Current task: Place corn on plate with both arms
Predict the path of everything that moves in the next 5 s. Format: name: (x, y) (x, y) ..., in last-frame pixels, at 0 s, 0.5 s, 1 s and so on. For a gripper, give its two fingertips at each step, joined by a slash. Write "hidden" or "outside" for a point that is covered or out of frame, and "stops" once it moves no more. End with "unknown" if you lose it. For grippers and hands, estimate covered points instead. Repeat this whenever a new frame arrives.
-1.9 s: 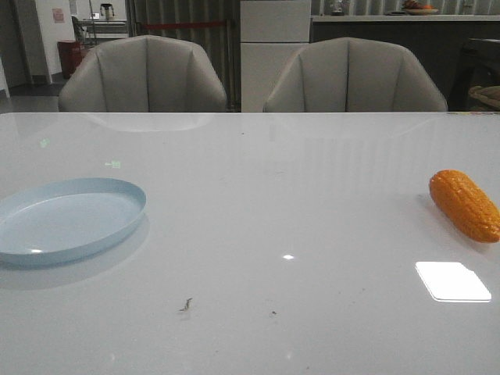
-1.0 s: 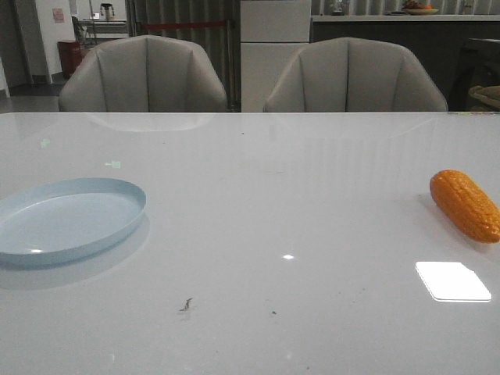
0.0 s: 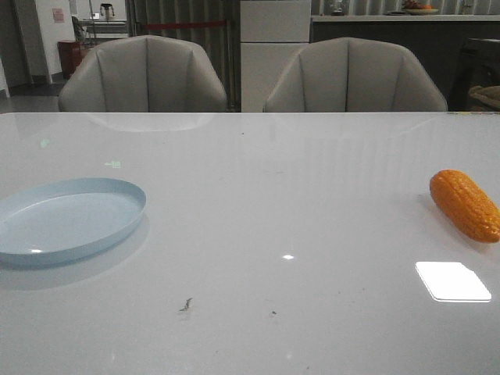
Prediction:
light blue plate: (62, 220) (62, 220) (62, 220) (62, 220) (62, 220) (62, 220) (62, 220) (109, 194) (185, 151) (260, 111) (262, 160)
robot's left gripper: outside outside outside outside outside outside/(5, 221) outside/(13, 227) outside/(4, 224) (60, 108)/(68, 105) (190, 115)/(198, 111) (202, 200)/(210, 197)

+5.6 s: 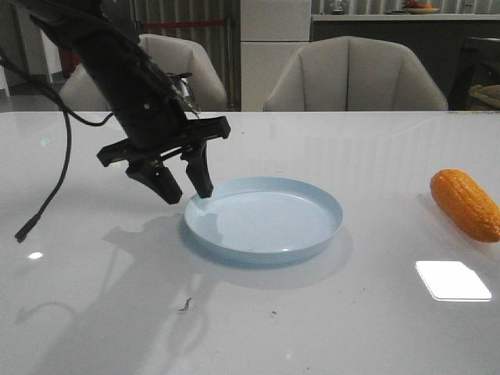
orange corn cob: (466, 205) (466, 205) (466, 205) (466, 205) (467, 205) (447, 192) (339, 146) (268, 162) (269, 209) stops
robot's left gripper: (183, 204)/(209, 199) outside outside outside outside outside outside stops
robot's right gripper: outside outside outside (460, 125)/outside (447, 204)/(498, 212) (442, 194)/(481, 198) (315, 93)/(347, 94) (240, 186)/(273, 181) (238, 225)/(279, 217) (244, 144)/(284, 138) outside

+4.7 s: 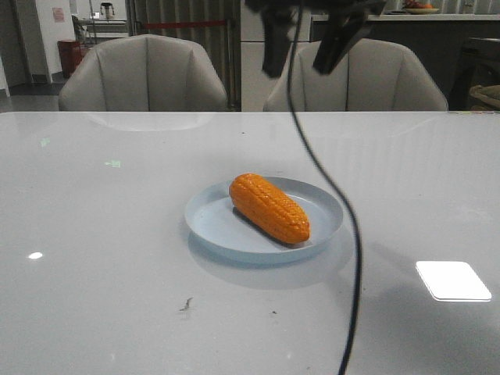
robot's right gripper: (272, 71)/(313, 70) outside outside outside outside outside outside outside outside outside outside

